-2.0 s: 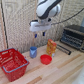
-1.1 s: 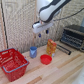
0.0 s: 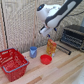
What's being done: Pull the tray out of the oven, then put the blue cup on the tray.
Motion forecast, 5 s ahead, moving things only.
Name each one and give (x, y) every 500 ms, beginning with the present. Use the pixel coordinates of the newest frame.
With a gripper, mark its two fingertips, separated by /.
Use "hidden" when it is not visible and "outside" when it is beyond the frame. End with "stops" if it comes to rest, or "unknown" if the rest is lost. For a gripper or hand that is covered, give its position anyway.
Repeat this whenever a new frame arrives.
gripper: (56, 31)/(50, 36) (62, 30)/(57, 35) (67, 31)/(62, 36) (66, 33)/(62, 39) (67, 36)/(63, 41) (72, 37)/(68, 42) (75, 37)/(70, 42) (76, 39)/(71, 43) (76, 39)/(72, 43) (75, 39)/(74, 40) (74, 40)/(73, 40)

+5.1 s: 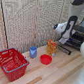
black oven tray: (75, 37) (72, 39) stops
gripper: (73, 40)/(73, 40) (70, 41)/(69, 42) (69, 42)/(69, 42) (70, 37)/(67, 40) (70, 30)/(65, 35) (67, 28)/(61, 32) (64, 25)/(57, 29) (60, 25)/(53, 27) (54, 28)/(46, 29) (47, 32)/(40, 33) (43, 37)/(36, 38)

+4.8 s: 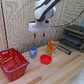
blue cup: (33, 52) (33, 52) (33, 52) (33, 52) (33, 51) (33, 51) (33, 50) (33, 49) (35, 40) (40, 30) (48, 23)
gripper: (44, 36)/(36, 37) (44, 38)/(36, 39) (44, 43)/(37, 44) (41, 46)/(34, 47) (39, 49)/(33, 50) (39, 50)/(34, 52) (37, 51)/(35, 51) (37, 48)/(36, 48) (39, 40)/(39, 40) (45, 30)/(44, 30) (52, 22)/(52, 22)

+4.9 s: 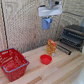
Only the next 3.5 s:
blue cup: (46, 23) (55, 19) (62, 19) (68, 21) (70, 26) (70, 30) (67, 33) (67, 33)
gripper: (51, 23)/(50, 23) (60, 18)/(59, 18) (68, 18)/(67, 18) (73, 20)/(73, 20) (76, 26)/(76, 26) (75, 29)/(75, 29) (73, 32)/(72, 32) (72, 33)/(71, 33)

